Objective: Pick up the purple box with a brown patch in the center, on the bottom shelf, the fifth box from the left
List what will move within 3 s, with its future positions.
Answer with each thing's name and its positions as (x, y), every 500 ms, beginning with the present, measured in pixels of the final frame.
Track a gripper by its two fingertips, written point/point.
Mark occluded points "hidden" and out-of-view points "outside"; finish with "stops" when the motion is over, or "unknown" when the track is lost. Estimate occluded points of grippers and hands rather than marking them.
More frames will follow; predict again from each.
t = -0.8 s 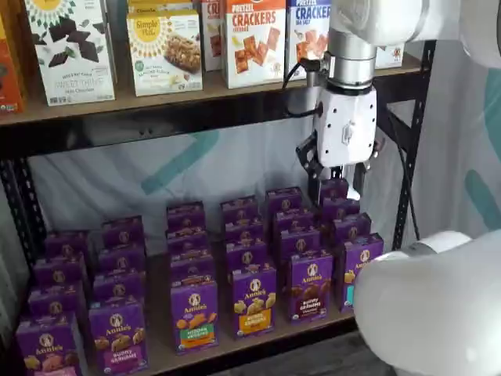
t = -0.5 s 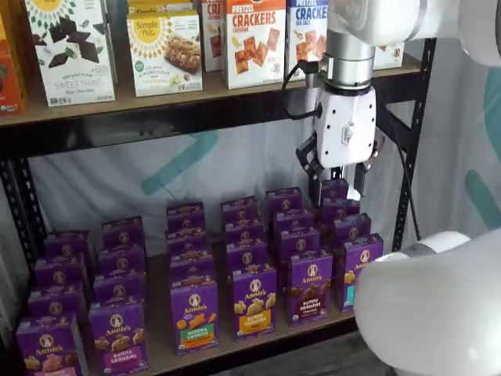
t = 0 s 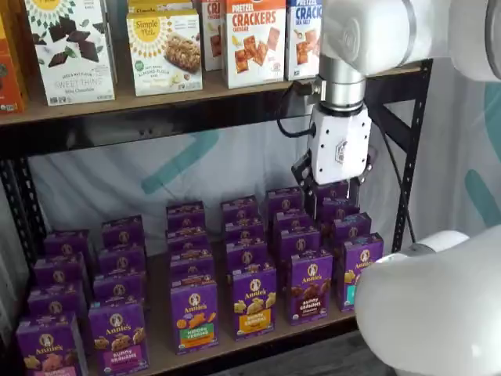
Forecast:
robot gripper: (311, 220)/(354, 212) (303, 246)/(343, 238) (297, 265)/(335, 258) (294, 277)/(331, 270) (295, 286)/(330, 279) (289, 286)/(323, 279) (282, 285)/(315, 278)

